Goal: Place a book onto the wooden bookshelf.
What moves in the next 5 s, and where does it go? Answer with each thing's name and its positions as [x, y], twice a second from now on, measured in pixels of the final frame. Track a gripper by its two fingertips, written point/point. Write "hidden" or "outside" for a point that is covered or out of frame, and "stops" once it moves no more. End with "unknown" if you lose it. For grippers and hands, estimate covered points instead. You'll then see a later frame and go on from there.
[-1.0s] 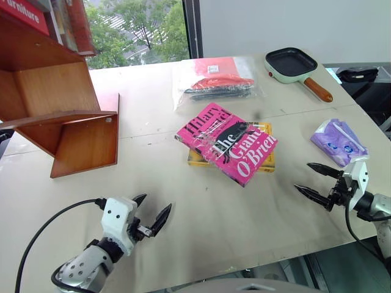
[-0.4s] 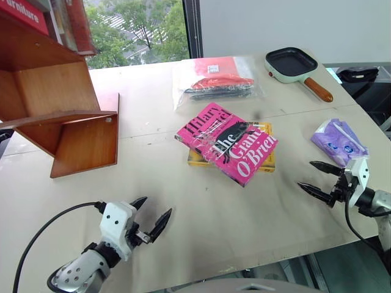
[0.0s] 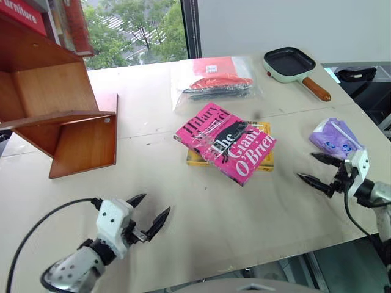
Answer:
pink paperback book: [227, 142] [227, 142] [227, 142] [222, 145] [216, 148] [219, 148] [222, 148] [226, 147] [224, 113] [186, 56] [117, 60]
left gripper: [146, 193]/[170, 206] [137, 159]/[156, 186] [143, 170]/[159, 198] [142, 170]/[160, 195] [141, 169]/[160, 190] [167, 166]/[181, 176] [194, 163]/[202, 163] [217, 159]/[219, 154] [209, 136]/[213, 135] [154, 76]/[158, 83] [72, 52]/[71, 65]
right gripper: [310, 153]/[296, 173] [296, 110]/[288, 120] [272, 121]/[270, 124] [261, 131]/[261, 134] [251, 141]/[254, 145] [272, 146]/[269, 161] [293, 152]/[284, 177] [310, 156]/[295, 189] [308, 140]/[295, 171] [302, 112]/[297, 140] [285, 91]/[291, 119]

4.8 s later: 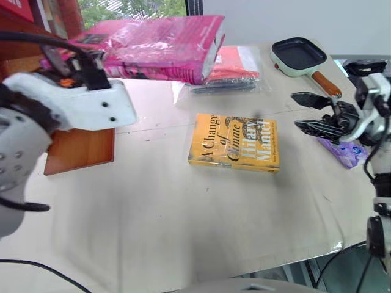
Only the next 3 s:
pink paperback book: [136, 50] [89, 74] [60, 89] [43, 95] [42, 98] [43, 100] [45, 99]
left gripper: [92, 44]/[90, 56] [41, 65]/[41, 77] [11, 83]/[11, 95] [1, 94]/[1, 106] outside outside outside
right gripper: [290, 96]/[294, 123] [278, 84]/[286, 114] [265, 83]/[272, 115] [266, 81]/[270, 114] [269, 80]/[271, 113] [272, 84]/[272, 116] [276, 98]/[275, 127]

